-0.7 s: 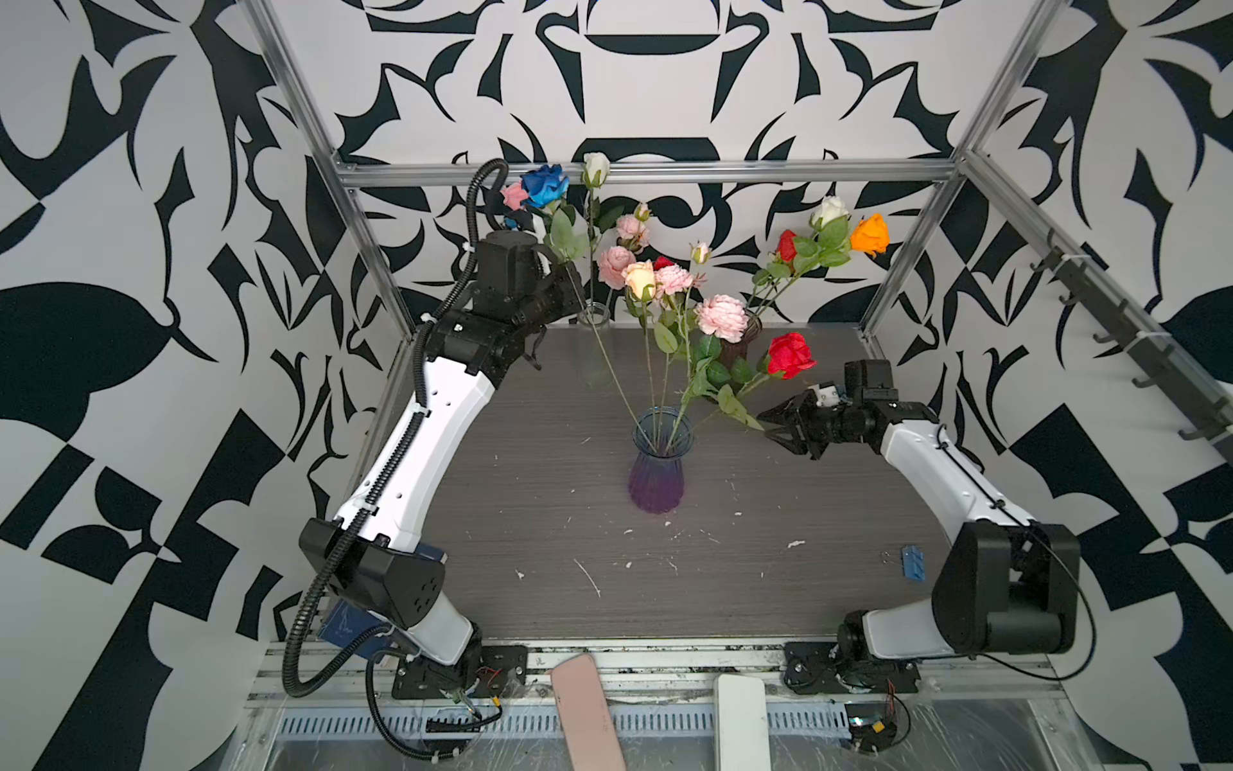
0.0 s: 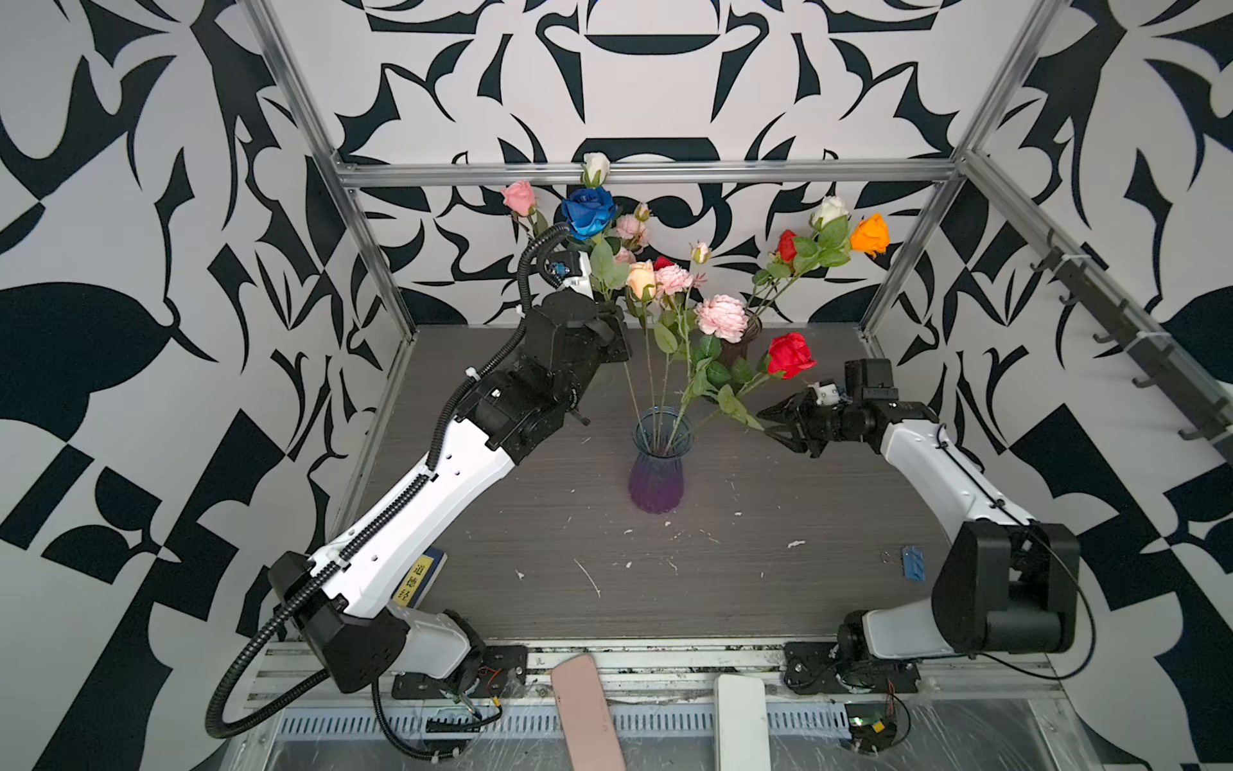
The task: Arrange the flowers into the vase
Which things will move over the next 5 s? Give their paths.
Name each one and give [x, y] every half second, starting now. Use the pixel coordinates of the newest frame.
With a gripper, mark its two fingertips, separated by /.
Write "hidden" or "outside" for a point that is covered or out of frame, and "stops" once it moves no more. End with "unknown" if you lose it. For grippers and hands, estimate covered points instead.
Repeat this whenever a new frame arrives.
blue rose: [615, 308] [618, 332] [620, 347] [619, 347] [618, 347] [616, 348] [605, 351] [598, 347] [596, 336] stops
purple and blue glass vase: [659, 463] [659, 463] [659, 463] [659, 463] [659, 463] [658, 461] [656, 456] [654, 448] [653, 438] stops
robot's left gripper: [610, 305]/[611, 305] [584, 367]/[621, 368] [590, 460]/[631, 474] [620, 477]/[658, 509] [622, 465]/[661, 497] [627, 465]/[665, 496] [630, 463]/[664, 490] [627, 450]/[661, 476] [626, 435]/[659, 458] stops
robot's right gripper: [758, 414]/[765, 430] [757, 414]/[764, 430] [749, 418]/[756, 434] [726, 462]/[737, 476] [696, 481]/[708, 495] [681, 464]/[691, 480] [674, 451]/[683, 467] [668, 439]/[677, 455] [663, 424]/[672, 439] stops

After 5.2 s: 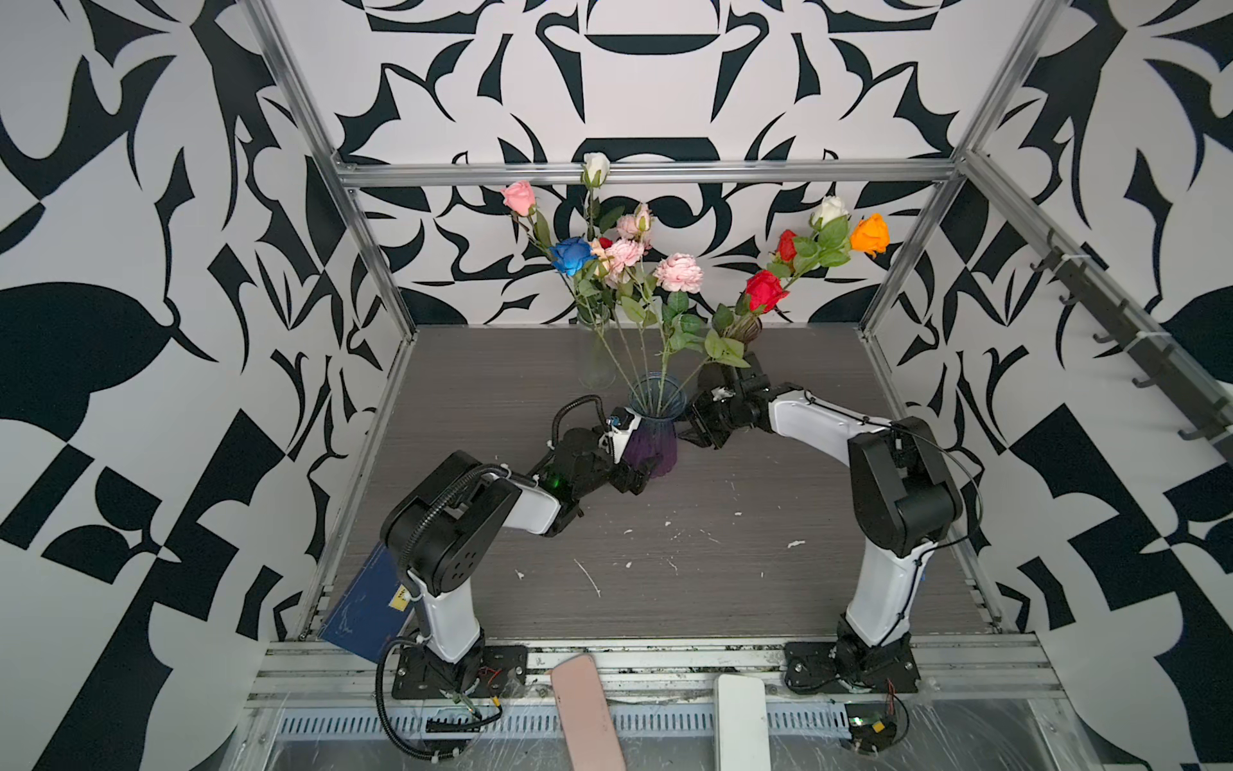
robot's left gripper: [628, 432]/[660, 456] [630, 433]/[662, 458] [619, 432]/[655, 459] [575, 433]/[620, 455] [505, 453]/[559, 453] [474, 462]/[528, 451] [447, 455]/[503, 441] [440, 466]/[492, 454] [460, 436]/[509, 432] [464, 436]/[512, 433] [474, 433]/[521, 435]
robot's right gripper: [668, 421]/[677, 436] [676, 428]/[685, 443] [725, 421]/[735, 437] [777, 444]/[822, 467] [792, 457]/[846, 465] [783, 461]/[835, 462] [776, 458]/[825, 457] [786, 437]/[836, 441] [785, 439]/[835, 443] [780, 443]/[828, 444] [777, 443]/[824, 443]

